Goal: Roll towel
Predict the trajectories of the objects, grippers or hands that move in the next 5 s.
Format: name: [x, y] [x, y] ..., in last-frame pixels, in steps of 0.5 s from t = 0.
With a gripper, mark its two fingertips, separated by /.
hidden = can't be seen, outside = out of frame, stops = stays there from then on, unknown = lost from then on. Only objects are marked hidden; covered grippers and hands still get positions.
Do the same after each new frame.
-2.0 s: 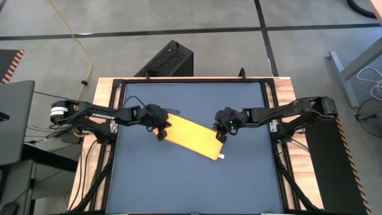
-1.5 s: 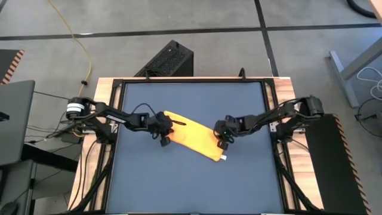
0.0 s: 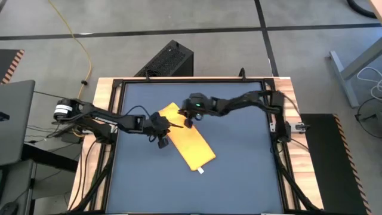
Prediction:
robot's left gripper: [170, 131]/[170, 131] [167, 134]/[167, 134] [166, 138]/[166, 138] [159, 124]/[159, 124] [162, 118]/[162, 118] [164, 105]/[164, 105] [174, 131]/[174, 131] [182, 157]/[182, 159] [188, 160]/[186, 166] stops
robot's right gripper: [177, 114]/[178, 112] [174, 113]/[174, 113] [188, 102]/[188, 102] [187, 126]/[187, 126] [199, 141]/[199, 141] [203, 155]/[203, 155] [205, 159]/[205, 159] [208, 160]/[207, 159] [211, 165]/[210, 161] [212, 163]/[210, 157] [209, 160]/[208, 157]

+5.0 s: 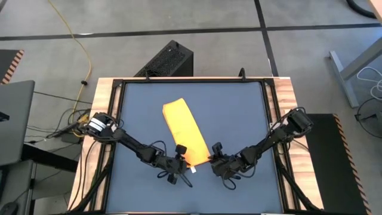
yellow folded towel: [186, 133] [186, 141] [186, 148] [184, 153] [184, 154] stops
robot's left gripper: [188, 163]/[187, 165] [188, 171]/[188, 171] [180, 188]/[180, 188] [180, 188]/[180, 188] [179, 188]/[179, 188] [179, 188]/[179, 188] [178, 188]/[178, 188] stops
robot's right gripper: [209, 160]/[208, 157] [209, 165]/[209, 165] [208, 182]/[207, 180] [207, 191]/[205, 185] [204, 191]/[201, 186] [203, 190]/[200, 186] [200, 190]/[197, 187] [203, 192]/[200, 189] [202, 191]/[199, 187] [201, 196]/[197, 191] [200, 193]/[197, 190]

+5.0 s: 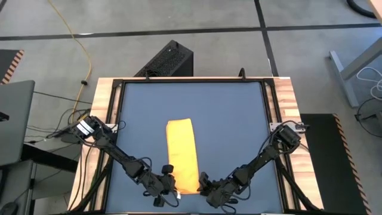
yellow folded towel: [183, 156] [181, 157] [182, 158] [181, 159] [180, 161] [180, 162] [180, 162] stops
robot's left gripper: [177, 191]/[177, 191] [176, 193]/[176, 193] [176, 193]/[176, 193] [175, 196]/[175, 196] [174, 197]/[174, 197] [173, 198]/[173, 198] [173, 199]/[173, 199] [173, 199]/[173, 199] [172, 200]/[172, 200] stops
robot's right gripper: [200, 193]/[197, 190] [198, 191]/[198, 190] [201, 195]/[201, 195] [197, 193]/[197, 193] [198, 186]/[198, 186] [199, 190]/[199, 189] [199, 198]/[197, 193] [198, 204]/[194, 197] [195, 200]/[192, 196] [194, 201]/[191, 194] [194, 197]/[194, 197]

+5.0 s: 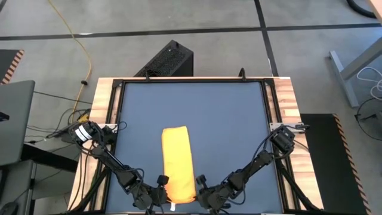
robot's left gripper: [171, 203]/[171, 203] [169, 204]/[169, 204] [172, 197]/[172, 197] [170, 199]/[169, 201] [166, 199]/[165, 203] [177, 201]/[176, 205] [185, 198]/[184, 200] [185, 197]/[185, 198] [184, 195]/[184, 195] [183, 195]/[183, 195] [181, 198]/[181, 198]
robot's right gripper: [194, 197]/[194, 197] [193, 199]/[193, 199] [194, 190]/[194, 190] [196, 193]/[196, 193] [195, 191]/[195, 191] [194, 189]/[194, 189] [195, 191]/[195, 191] [196, 193]/[196, 193] [195, 192]/[196, 191] [197, 196]/[198, 194] [202, 198]/[201, 195]

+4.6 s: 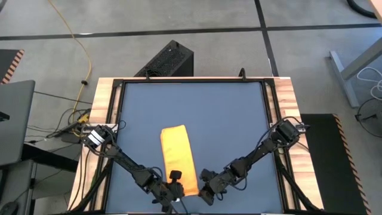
yellow folded towel: [179, 162] [179, 162] [179, 163] [179, 163] [179, 163] [178, 163] [183, 166] [182, 167] [183, 170] [182, 166] [180, 163]
robot's left gripper: [183, 196]/[183, 196] [181, 197]/[181, 197] [182, 196]/[182, 196] [182, 197]/[182, 197] [182, 197]/[182, 197] [182, 197]/[182, 197] [182, 196]/[182, 196] [177, 202]/[177, 202] [183, 185]/[183, 185] [182, 155]/[182, 155] [179, 149]/[179, 149]
robot's right gripper: [198, 197]/[199, 195] [202, 202]/[201, 199] [197, 203]/[194, 198] [197, 199]/[194, 193] [195, 196]/[193, 190] [196, 192]/[195, 192] [198, 202]/[198, 202] [193, 193]/[193, 193] [196, 200]/[196, 200] [195, 199]/[195, 198] [192, 192]/[192, 192]

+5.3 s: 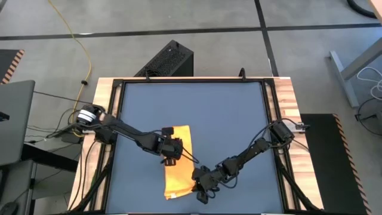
robot's left gripper: [177, 146]/[177, 146] [174, 185]/[174, 185] [173, 202]/[171, 205] [173, 195]/[171, 200] [172, 191]/[171, 195] [171, 196]/[171, 196] [169, 201]/[169, 201] [169, 200]/[169, 201] [166, 195]/[166, 197] [174, 203]/[173, 206] [173, 193]/[171, 200]

